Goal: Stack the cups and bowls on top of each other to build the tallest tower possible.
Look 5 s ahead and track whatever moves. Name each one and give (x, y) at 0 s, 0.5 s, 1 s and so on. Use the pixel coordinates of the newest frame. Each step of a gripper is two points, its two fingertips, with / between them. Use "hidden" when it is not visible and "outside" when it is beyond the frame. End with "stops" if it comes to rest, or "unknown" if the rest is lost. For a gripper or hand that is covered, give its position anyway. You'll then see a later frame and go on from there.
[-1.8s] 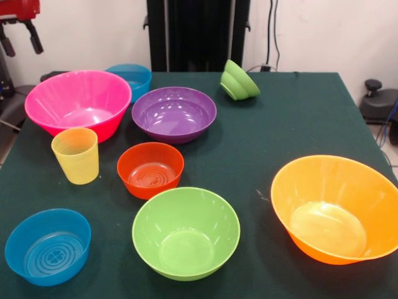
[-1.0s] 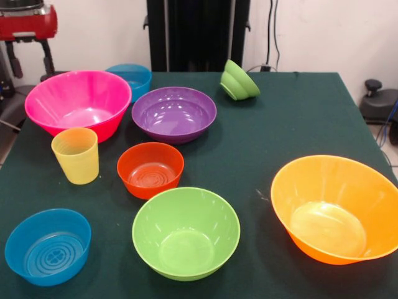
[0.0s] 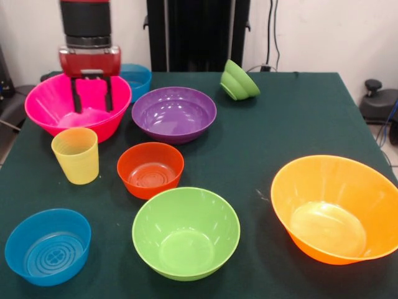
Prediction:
large pink bowl: (78, 106) (84, 112) (85, 113) (86, 110) (86, 107) (87, 101) (66, 120) (37, 137) (32, 139) stops
shallow purple bowl: (174, 115) (178, 114) (181, 113) (173, 106) (171, 103) (154, 98) (146, 115) (130, 130) (126, 133) (126, 133) (125, 123)
yellow cup: (76, 156) (76, 180) (78, 205) (64, 202) (51, 201) stops
small red bowl: (150, 171) (150, 171) (150, 171) (150, 171) (150, 171) (150, 171) (151, 177) (151, 183) stops
gripper: (111, 114)/(89, 115) (159, 123)/(139, 124) (147, 119)/(128, 119) (142, 116)/(123, 115) (141, 115)/(122, 114) (139, 124)/(121, 122) (122, 147)/(103, 142) (85, 135)/(64, 124) (107, 118)/(84, 107) (113, 111)/(95, 105) (121, 107)/(103, 102)

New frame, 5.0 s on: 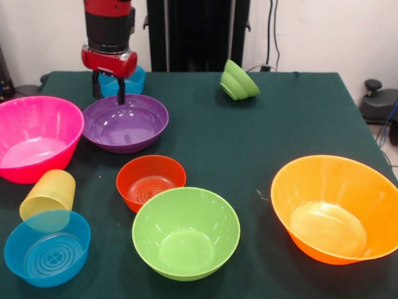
gripper: (119, 106)/(102, 101) (133, 111)/(114, 108) (133, 107)/(114, 104) (123, 88)/(102, 85) (106, 78)/(86, 75) (116, 85)/(96, 83) (131, 91)/(111, 90) (141, 96)/(121, 96) (155, 103)/(135, 104) (169, 114)/(149, 115) (175, 119)/(156, 121)

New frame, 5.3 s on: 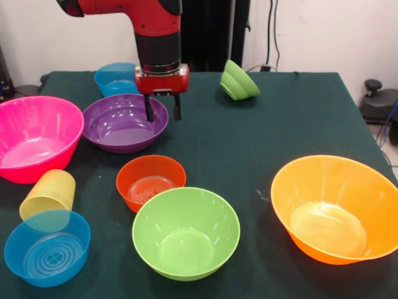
gripper: (177, 122)/(157, 123) (170, 120)/(151, 121) (169, 120)/(150, 120) (172, 119)/(153, 120) (170, 119)/(151, 119) (168, 118)/(149, 118) stops

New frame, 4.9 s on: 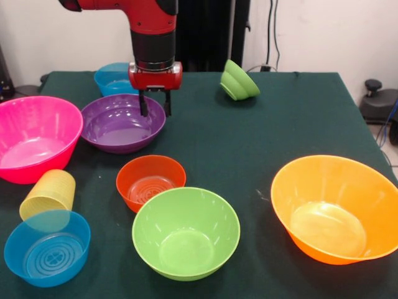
large pink bowl: (30, 140) (25, 141) (23, 141) stops
shallow purple bowl: (123, 123) (115, 123) (113, 122) (110, 115) (105, 102) (115, 108) (128, 113) (127, 116) (119, 113) (104, 102) (86, 74)
gripper: (168, 118)/(149, 118) (157, 118)/(156, 118) (157, 118)/(156, 118) (153, 115)/(153, 115) (138, 95)/(138, 95) (149, 95)/(149, 95) (175, 113)/(175, 113) (171, 120)/(171, 120) (164, 119)/(164, 119) (142, 95)/(142, 95) (127, 66)/(127, 66)

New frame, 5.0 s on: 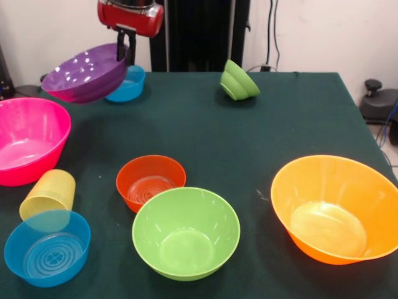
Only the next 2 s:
shallow purple bowl: (86, 74) (87, 72) (94, 73) (123, 74) (186, 77)
gripper: (127, 66)/(127, 66) (129, 64)/(129, 64) (131, 65)/(131, 65) (163, 64)/(163, 64) (241, 65)/(241, 65)

